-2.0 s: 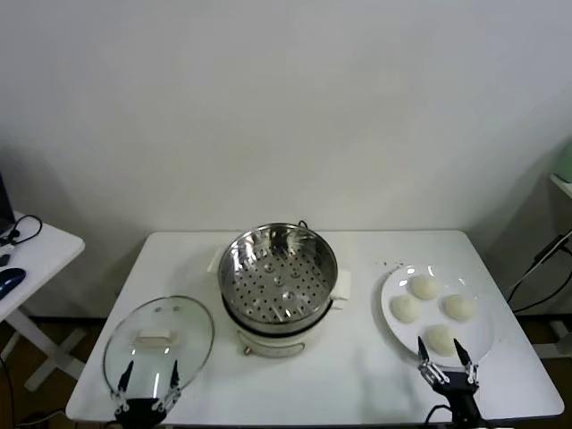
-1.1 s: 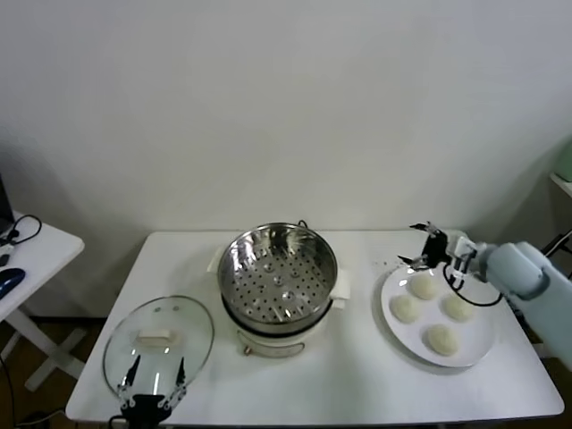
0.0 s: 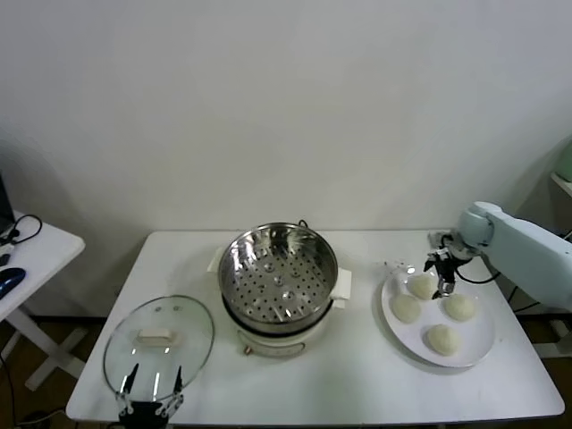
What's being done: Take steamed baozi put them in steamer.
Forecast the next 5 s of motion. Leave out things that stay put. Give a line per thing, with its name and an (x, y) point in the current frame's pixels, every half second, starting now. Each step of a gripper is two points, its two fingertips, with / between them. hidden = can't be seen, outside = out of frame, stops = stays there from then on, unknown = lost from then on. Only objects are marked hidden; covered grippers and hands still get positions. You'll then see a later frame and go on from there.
white baozi: (424, 287) (421, 287) (414, 276) (358, 207) (327, 212) (302, 236) (281, 256) stops
robot's left gripper: (135, 367)/(177, 368) (133, 369)/(175, 370) (130, 372)/(171, 373) (128, 373)/(170, 374) (130, 371)/(172, 372) (127, 372)/(169, 373) (127, 373)/(169, 374) (127, 374)/(170, 376) (127, 373)/(169, 374) (123, 378)/(166, 379) (124, 380)/(166, 382)
robot's right gripper: (423, 273)/(430, 300) (419, 277)/(425, 300) (409, 253)/(417, 273) (333, 190)/(352, 207) (287, 237)/(311, 244) (270, 255)/(293, 258) (262, 255)/(293, 261) (316, 230)/(347, 249) (399, 262)/(417, 294) (400, 288)/(408, 320) (404, 291)/(409, 322)

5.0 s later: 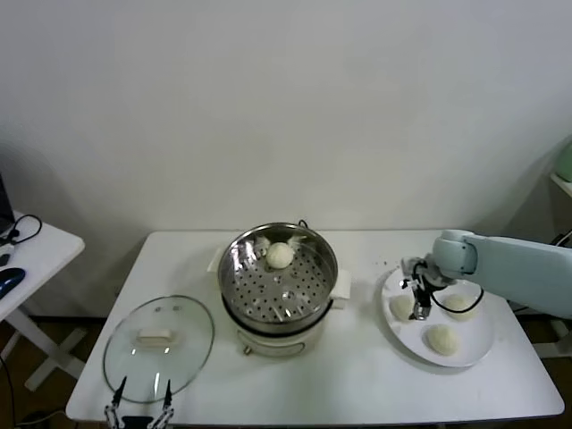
white baozi: (405, 308) (403, 308) (402, 282) (353, 272) (292, 267) (253, 272) stops
robot's right gripper: (404, 291)/(409, 322) (403, 298)/(406, 321) (400, 270)/(405, 293) (342, 207)/(347, 233) (269, 238)/(274, 264) (246, 267)/(252, 291) (256, 244)/(265, 276) (378, 241)/(392, 275) (436, 306)/(449, 342) (446, 326)/(456, 362) (440, 323)/(448, 355)

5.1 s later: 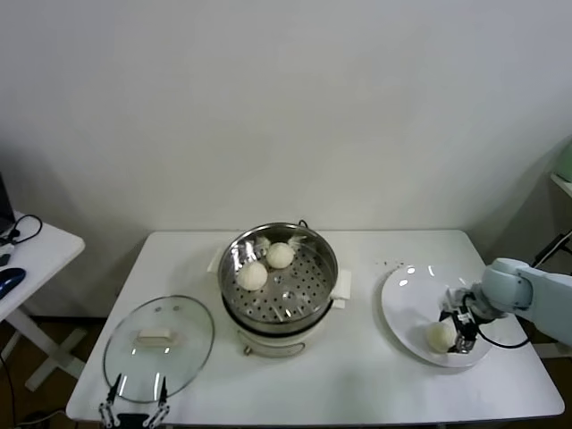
white baozi: (442, 337) (432, 319) (396, 239) (323, 260) (285, 282) (270, 302) (267, 307) stops
robot's right gripper: (439, 322)/(447, 354) (429, 307)/(437, 331) (386, 223)/(400, 247) (302, 239)/(327, 256) (261, 296)/(286, 305) (253, 304)/(282, 312) (284, 260)/(319, 276) (418, 243)/(440, 274) (467, 274)/(479, 306) (460, 287)/(470, 318) (455, 293)/(463, 323)

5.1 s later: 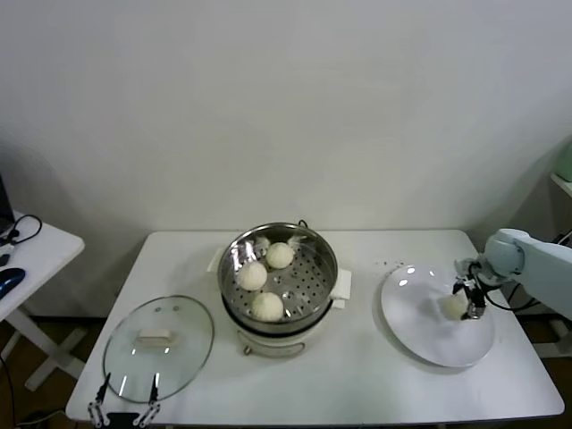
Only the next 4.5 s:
white baozi: (455, 307) (431, 267) (380, 229) (317, 241) (303, 271) (306, 281) stops
robot's left gripper: (107, 377)/(152, 377) (107, 376)/(152, 377) (109, 372)/(154, 374) (106, 370)/(151, 371) (107, 369)/(151, 370) (106, 370)/(150, 371) (107, 370)/(152, 372) (113, 365)/(157, 367) (115, 361)/(159, 362) (118, 360)/(163, 360)
robot's right gripper: (454, 294)/(461, 322) (444, 285)/(450, 305) (379, 212)/(386, 232) (308, 234)/(316, 256) (301, 266)/(307, 287) (303, 267)/(310, 295) (303, 225)/(305, 260) (315, 158)/(299, 192) (358, 127)/(323, 154) (415, 280)/(380, 286)

